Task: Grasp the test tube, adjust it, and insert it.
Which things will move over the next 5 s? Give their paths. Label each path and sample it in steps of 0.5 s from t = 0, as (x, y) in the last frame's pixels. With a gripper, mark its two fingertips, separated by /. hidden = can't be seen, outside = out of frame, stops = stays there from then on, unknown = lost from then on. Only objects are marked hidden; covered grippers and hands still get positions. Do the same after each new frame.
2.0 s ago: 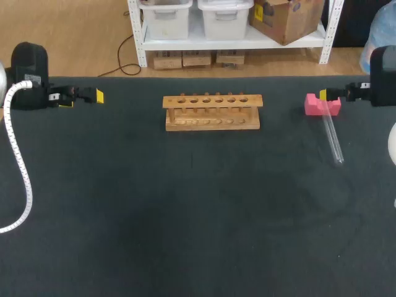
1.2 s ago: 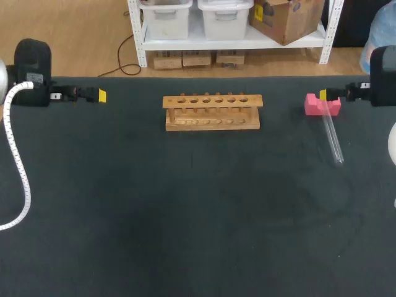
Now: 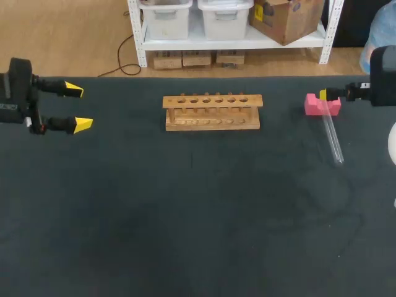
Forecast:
robot's left gripper: (81, 94)/(89, 122) (84, 86)/(92, 119) (85, 83)/(93, 116) stops
robot's right gripper: (322, 97)/(348, 95) (322, 97)/(348, 95) (322, 97)/(348, 95) (322, 97)/(348, 95) (322, 96)/(349, 94) (314, 100)/(341, 93) (308, 103)/(337, 93) (311, 109)/(343, 100) (309, 117)/(343, 109) (309, 120)/(344, 113) (311, 124)/(345, 120)

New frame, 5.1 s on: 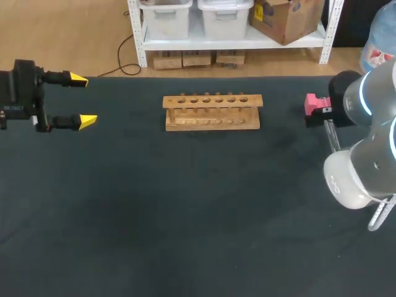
robot's right gripper: (311, 124)/(344, 120) (312, 127)/(345, 123) (315, 130)/(347, 125) (317, 131)/(341, 127) (319, 131)/(340, 127) (317, 131)/(345, 128) (318, 134)/(342, 131) (321, 134)/(336, 131) (325, 133)/(332, 131) (326, 133)/(333, 132) (325, 129)/(333, 128)

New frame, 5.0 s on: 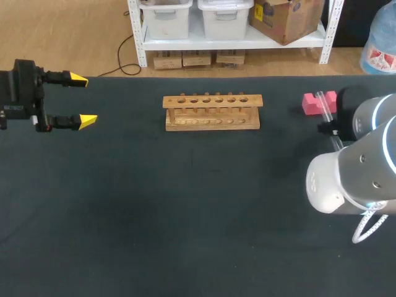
clear glass test tube: (331, 125) (324, 116) (304, 113) (285, 118) (267, 126) (249, 133) (246, 135) (244, 137) (243, 137) stops
robot's right gripper: (325, 129)/(333, 128) (324, 118)/(331, 119) (299, 114)/(307, 114) (273, 125)/(281, 124) (256, 132)/(264, 131) (244, 136)/(252, 135) (242, 137)/(250, 136) (239, 138)/(247, 137) (239, 140)/(246, 139) (236, 139)/(243, 139) (235, 139)/(243, 139)

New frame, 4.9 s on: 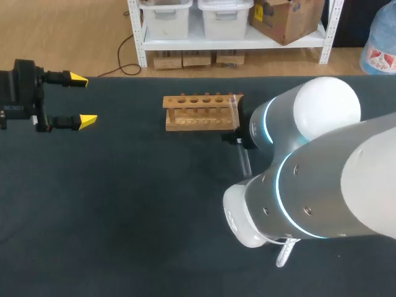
clear glass test tube: (240, 136) (240, 135) (240, 131) (241, 127) (243, 123) (243, 123) (243, 122) (244, 115) (247, 100) (246, 82) (240, 66)
robot's right gripper: (235, 140)/(243, 139) (235, 139)/(243, 138) (236, 137)/(244, 136) (241, 130)/(249, 130) (238, 127)/(246, 127) (238, 127)/(246, 127) (238, 127)/(246, 126) (239, 124)/(246, 123) (241, 101)/(248, 101) (239, 88)/(246, 86) (232, 72)/(239, 70)

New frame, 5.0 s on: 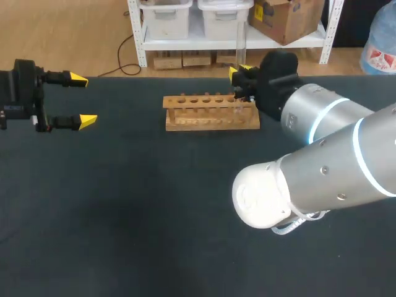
clear glass test tube: (240, 66) (237, 58) (235, 58) (236, 59) (236, 60) (236, 60) (235, 61) (236, 67) (236, 72) (235, 82) (233, 85)
robot's right gripper: (232, 72)/(239, 70) (229, 61)/(236, 60) (226, 62)/(233, 61) (225, 63)/(231, 61) (227, 64)/(234, 63) (227, 63)/(233, 61) (226, 64)/(233, 63) (228, 70)/(235, 68) (228, 77)/(234, 76) (226, 87)/(232, 85) (227, 89)/(234, 88)

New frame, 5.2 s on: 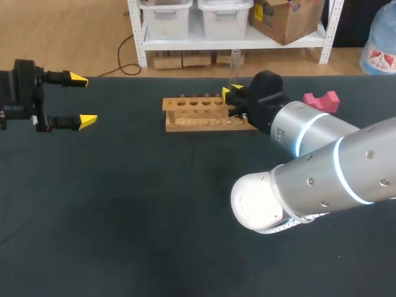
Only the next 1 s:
robot's right gripper: (225, 91)/(231, 89) (226, 92)/(232, 90) (218, 93)/(242, 85)

